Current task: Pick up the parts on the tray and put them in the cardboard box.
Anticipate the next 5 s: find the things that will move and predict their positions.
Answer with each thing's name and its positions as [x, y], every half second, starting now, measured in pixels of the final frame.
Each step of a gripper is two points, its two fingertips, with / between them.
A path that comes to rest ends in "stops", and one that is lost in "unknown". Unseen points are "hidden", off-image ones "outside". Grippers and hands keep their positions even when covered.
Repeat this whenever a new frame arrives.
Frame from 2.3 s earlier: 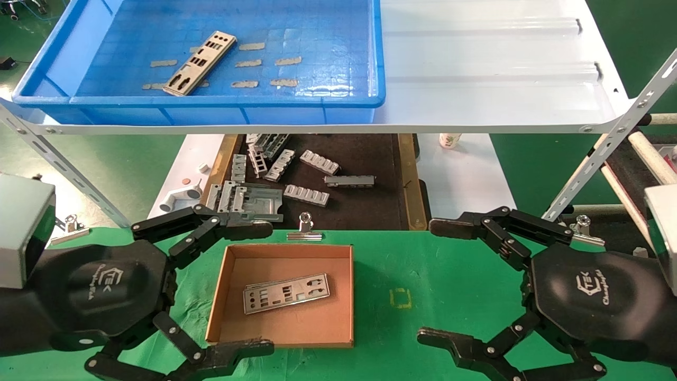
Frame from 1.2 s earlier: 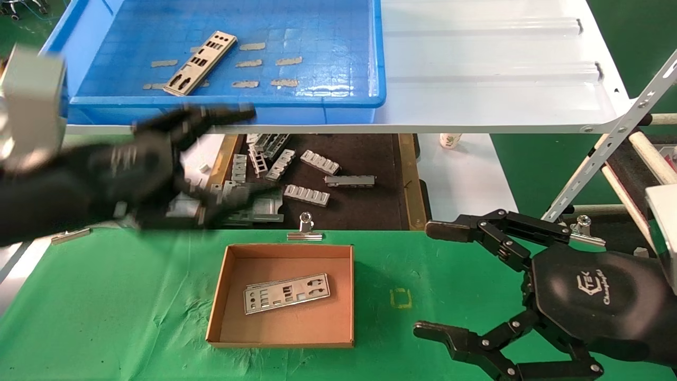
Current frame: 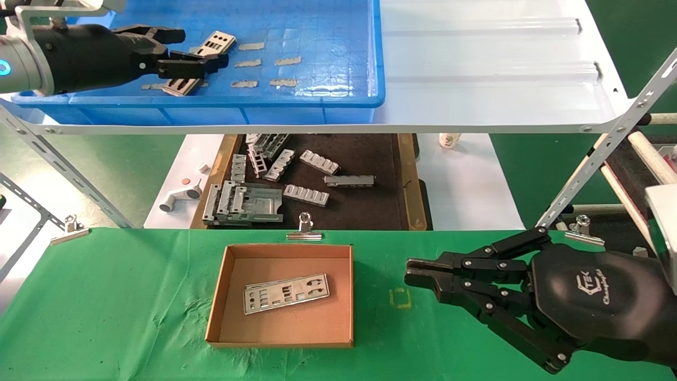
metal I/O shield plate: [200, 62] [200, 62] [200, 62] [202, 62] [204, 56] [235, 38] [276, 157] [283, 230] [288, 287] stops
left gripper: [185, 35]/[228, 60] [181, 36]/[225, 58] [184, 38]/[221, 53] [196, 45]/[222, 54] [201, 40]/[222, 50] [241, 12]/[258, 34] [286, 138]/[281, 176] [294, 213]/[288, 247] [300, 273]/[293, 302] [299, 267]/[292, 297] [295, 258]/[292, 297]

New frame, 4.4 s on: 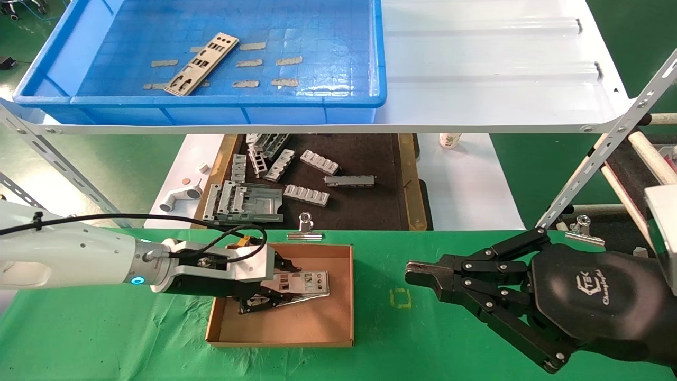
left gripper: [300, 269]/[292, 297] [296, 260]/[292, 297] [291, 251]/[292, 297] [294, 232]/[298, 291] [299, 222]/[308, 287] [292, 218]/[304, 296] [283, 219]/[293, 314] [270, 233]/[269, 360] [271, 230]/[271, 350] stops
right gripper: [406, 268]/[405, 276] [406, 268]/[405, 276] [406, 268]/[405, 276] [406, 266]/[405, 278] [410, 253]/[403, 294] [419, 239]/[408, 315] [428, 227]/[415, 333] stops

